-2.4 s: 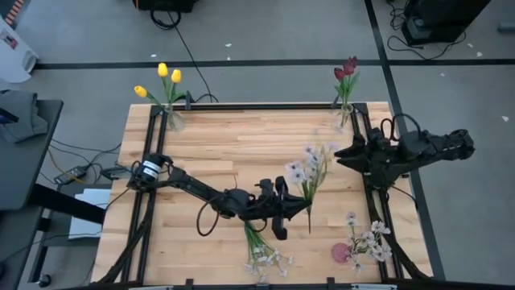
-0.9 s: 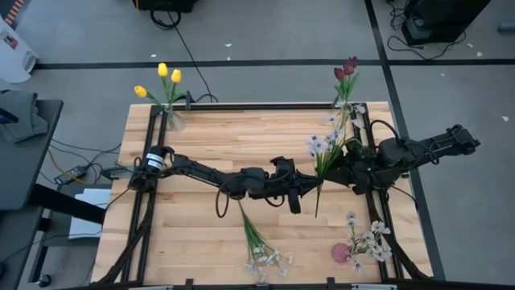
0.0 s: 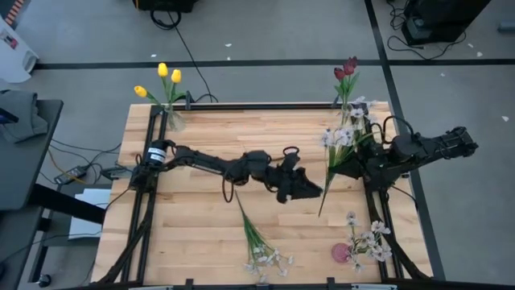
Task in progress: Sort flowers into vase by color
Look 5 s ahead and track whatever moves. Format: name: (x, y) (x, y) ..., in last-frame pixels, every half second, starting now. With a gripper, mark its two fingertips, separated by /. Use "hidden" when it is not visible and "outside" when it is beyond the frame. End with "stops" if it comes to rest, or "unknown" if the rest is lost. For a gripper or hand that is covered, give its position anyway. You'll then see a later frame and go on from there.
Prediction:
white flower bunch: (343, 142) (356, 135) (370, 135) (382, 135) (396, 131) (405, 132) (396, 148) (391, 159) (390, 168) (386, 177) (382, 186)
robot's left gripper: (322, 191)/(319, 196) (311, 194)/(313, 196) (278, 185)/(285, 189) (261, 189)/(268, 194) (261, 186)/(269, 191) stops
robot's right gripper: (329, 169)/(329, 169) (342, 164)/(342, 163) (360, 163)/(360, 162) (372, 169)/(372, 169) (377, 162)/(377, 162) (369, 155)/(369, 154) (372, 175)/(372, 175) (370, 187)/(369, 187) (371, 198)/(370, 198) (371, 207)/(371, 206) (368, 214)/(367, 214)

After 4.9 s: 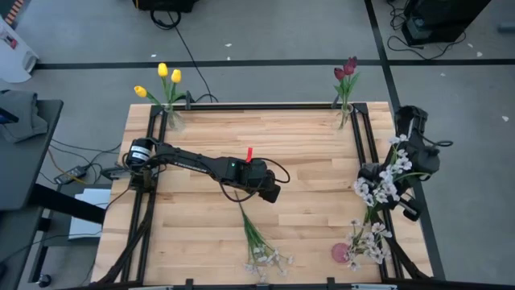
white flower bunch: (383, 183) (379, 194) (376, 206) (374, 214) (376, 216) (377, 214) (380, 214) (383, 216) stops
white flower bunch: (367, 245) (367, 245) (369, 248) (377, 261) (379, 265) (380, 263) (378, 259) (376, 259) (374, 261) (375, 267) (376, 269)
pink glass vase: (345, 255) (345, 255) (346, 256) (352, 263) (355, 268) (358, 272) (358, 273) (357, 273) (354, 271) (350, 268) (349, 267)
robot's left gripper: (259, 185)/(268, 189) (259, 185)/(268, 189) (259, 185)/(268, 189) (260, 185)/(267, 190) (260, 183)/(267, 188) (260, 182)/(267, 188) (260, 180)/(268, 185) (302, 192)/(305, 201) (311, 238)/(313, 246) (336, 256)/(338, 262) (337, 255)/(338, 261)
robot's right gripper: (369, 212)/(369, 211) (365, 219)/(365, 218) (363, 228)/(362, 228) (361, 236)/(361, 235) (361, 235)/(360, 234) (369, 244)/(364, 239) (369, 245)/(367, 243) (370, 245)/(369, 244) (368, 242)/(367, 241) (369, 243)/(368, 242) (372, 247)/(367, 242)

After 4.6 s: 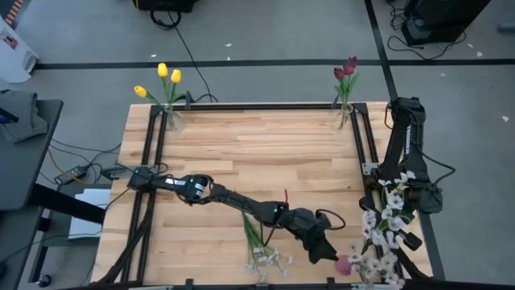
robot's left gripper: (336, 255)/(337, 262) (336, 257)/(337, 263) (332, 257)/(333, 264) (328, 257)/(329, 263) (343, 239)/(343, 242) (344, 218)/(344, 224) (345, 225)/(344, 233) (351, 214)/(351, 222) (355, 216)/(355, 230) (346, 233)/(346, 248) (303, 209)/(309, 220)
robot's right gripper: (370, 245)/(368, 243) (374, 248)/(368, 243) (378, 252)/(365, 242) (373, 243)/(364, 234) (378, 235)/(370, 227) (387, 238)/(381, 232) (386, 236)/(381, 231) (388, 227)/(385, 222) (384, 224)/(381, 219) (382, 229)/(379, 224) (375, 243)/(371, 236)

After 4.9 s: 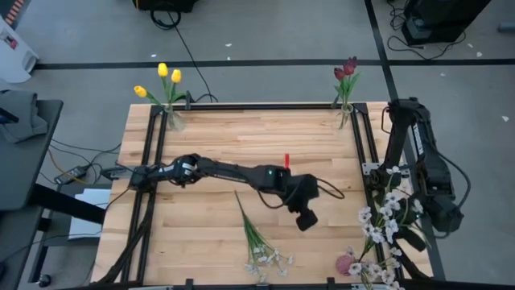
white flower bunch: (385, 215) (388, 216) (385, 218) (384, 219) (383, 219) (379, 222) (376, 227) (374, 231) (374, 234) stops
white flower bunch: (376, 271) (375, 271) (374, 270) (375, 270) (376, 271) (373, 266) (369, 263) (367, 265) (365, 267) stops
robot's left gripper: (308, 215)/(314, 226) (300, 205)/(307, 215) (301, 205)/(309, 215) (307, 206)/(314, 215) (307, 204)/(314, 214) (308, 201)/(315, 210) (308, 196)/(315, 206) (308, 193)/(316, 204) (309, 193)/(316, 204) (309, 196)/(316, 206) (301, 198)/(309, 207)
robot's right gripper: (379, 241)/(374, 235) (378, 248)/(372, 239) (374, 245)/(368, 236) (374, 246)/(371, 242) (373, 244)/(373, 244) (369, 240)/(369, 240) (368, 246)/(368, 246) (365, 245)/(365, 245) (367, 246)/(366, 245) (377, 250)/(374, 245) (379, 222)/(377, 216)

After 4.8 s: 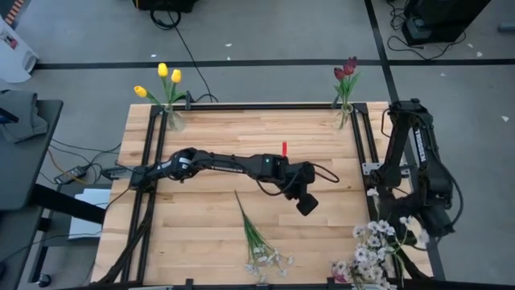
white flower bunch: (260, 247) (260, 247) (260, 247) (260, 247) (260, 247) (260, 247) (260, 247) (270, 231) (304, 179) (319, 153) (326, 156)
robot's left gripper: (303, 197)/(311, 206) (283, 178)/(292, 189) (247, 194)/(243, 209) (248, 224)/(241, 235) (251, 224)/(242, 232) (253, 224)/(243, 232) (256, 224)/(248, 230) (249, 228)/(248, 229) (293, 188)/(293, 188) (309, 174)/(309, 174) (303, 155)/(303, 155)
robot's right gripper: (376, 231)/(374, 225) (372, 216)/(371, 211) (365, 213)/(365, 208) (371, 228)/(369, 224) (373, 241)/(372, 239) (374, 247)/(372, 245) (378, 252)/(376, 250) (378, 252)/(377, 251) (375, 250)/(373, 248) (387, 257)/(386, 254) (380, 221)/(380, 217)

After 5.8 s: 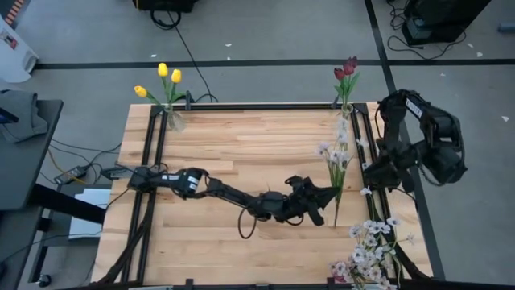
white flower bunch: (339, 160) (338, 170) (338, 179) (340, 202) (328, 217) (311, 247) (308, 274) (333, 277) (337, 259) (325, 235) (308, 224)
robot's left gripper: (339, 189)/(339, 189) (338, 204)/(338, 204) (338, 211)/(338, 211) (337, 225)/(337, 225) (321, 230)/(321, 230) (315, 261)/(315, 261) (313, 288)/(313, 288) (331, 279)/(331, 279) (336, 264)/(336, 264) (332, 265)/(332, 265) (309, 239)/(309, 239)
robot's right gripper: (366, 178)/(364, 173) (363, 153)/(361, 148) (361, 145)/(360, 141) (362, 152)/(360, 148) (363, 161)/(361, 156) (364, 164)/(362, 159) (362, 158)/(361, 153) (363, 157)/(361, 152) (366, 170)/(364, 165) (384, 188)/(383, 184) (385, 223)/(382, 219)

